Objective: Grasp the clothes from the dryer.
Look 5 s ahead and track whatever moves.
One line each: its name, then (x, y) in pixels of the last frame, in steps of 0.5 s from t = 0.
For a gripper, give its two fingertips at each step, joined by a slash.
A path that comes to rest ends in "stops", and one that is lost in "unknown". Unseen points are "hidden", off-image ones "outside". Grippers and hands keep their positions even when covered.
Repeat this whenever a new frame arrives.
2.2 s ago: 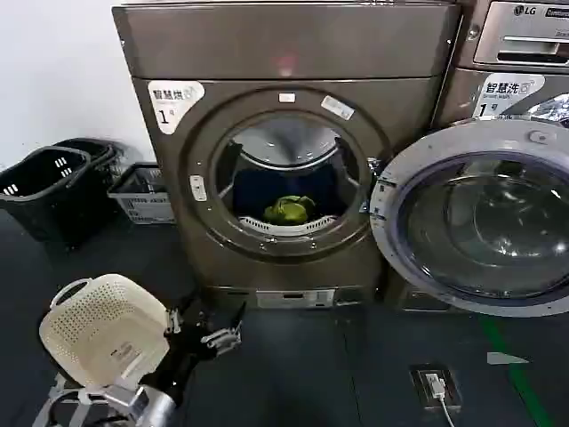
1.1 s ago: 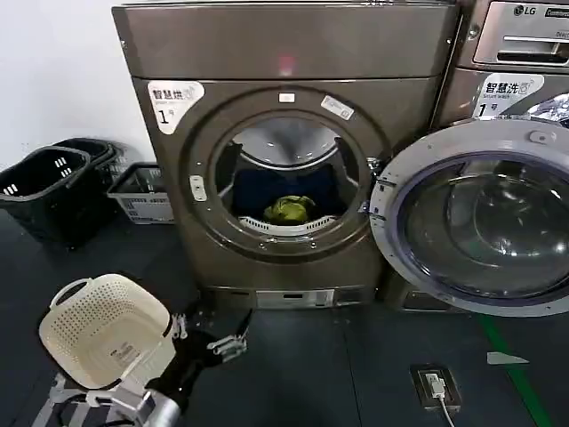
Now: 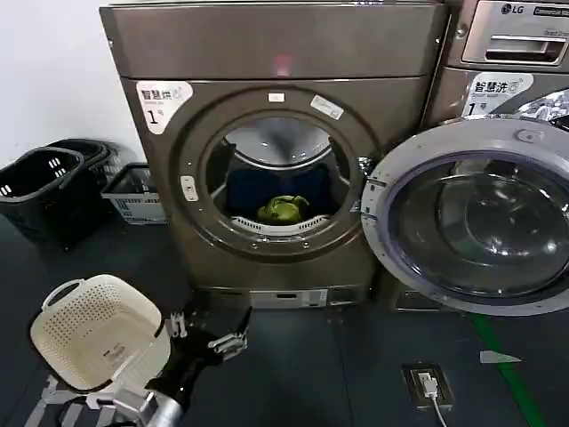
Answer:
green cloth: (282, 211) (276, 211) (268, 211) (258, 211) (249, 211) (245, 211) (245, 211) (246, 213) (247, 217) (247, 221) (246, 227)
black robot gripper: (201, 294)/(252, 306) (204, 296)/(255, 308) (207, 296)/(257, 310) (209, 296)/(259, 310) (211, 296)/(259, 310) (203, 295)/(251, 307) (191, 293)/(240, 303) (178, 292)/(229, 301) (168, 292)/(219, 298) stops

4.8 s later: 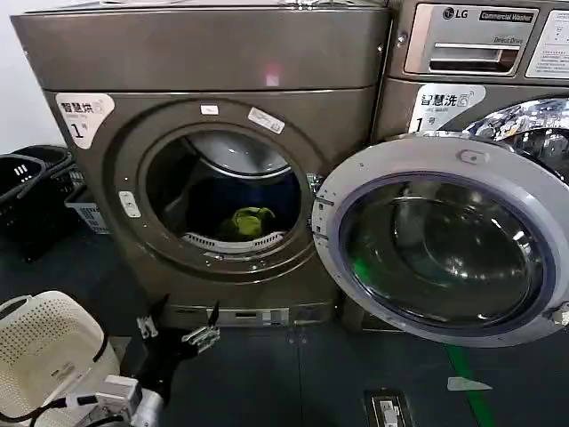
green cloth: (246, 224) (245, 230) (242, 238) (239, 249) (236, 258) (232, 269) (229, 279) (227, 290) (227, 303) (227, 308) (227, 308)
black robot gripper: (168, 294)/(219, 301) (173, 296)/(223, 302) (172, 297)/(222, 303) (172, 298)/(222, 306) (174, 298)/(223, 305) (174, 299)/(224, 306) (172, 299)/(222, 308) (168, 300)/(218, 309) (162, 296)/(212, 304) (170, 292)/(214, 301) (186, 287)/(222, 301)

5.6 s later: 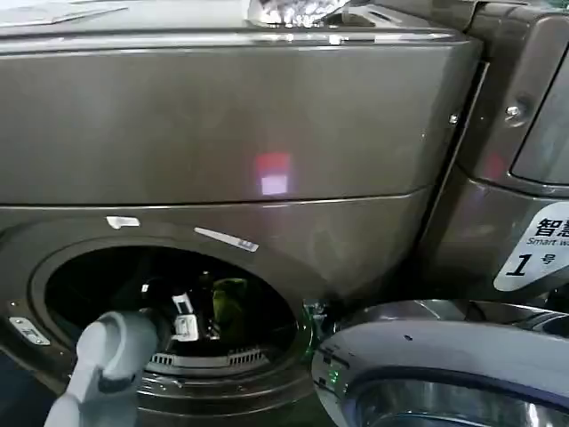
green cloth: (227, 308) (227, 308) (227, 308) (227, 308) (227, 308) (228, 307) (230, 305) (231, 304) (230, 303) (231, 295) (234, 278)
black robot gripper: (205, 281)/(231, 300) (216, 287)/(236, 312) (217, 292)/(232, 318) (216, 296)/(230, 320) (217, 298)/(228, 318) (220, 301)/(227, 310) (221, 301)/(226, 306) (221, 301)/(226, 306) (221, 301)/(226, 306) (222, 288)/(228, 293) (224, 265)/(230, 269)

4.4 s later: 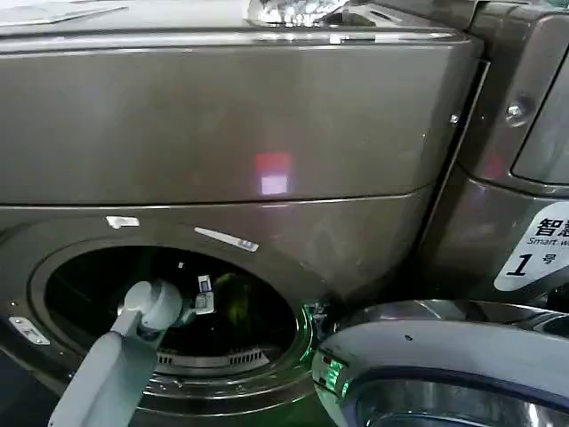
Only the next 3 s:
green cloth: (230, 299) (236, 281) (226, 263) (221, 274) (211, 283) (204, 286) (203, 287)
black robot gripper: (221, 293)/(227, 298) (226, 269)/(232, 273) (215, 252)/(222, 254) (208, 261)/(215, 263) (196, 271)/(203, 272) (189, 276)/(196, 278) (188, 278)/(195, 279)

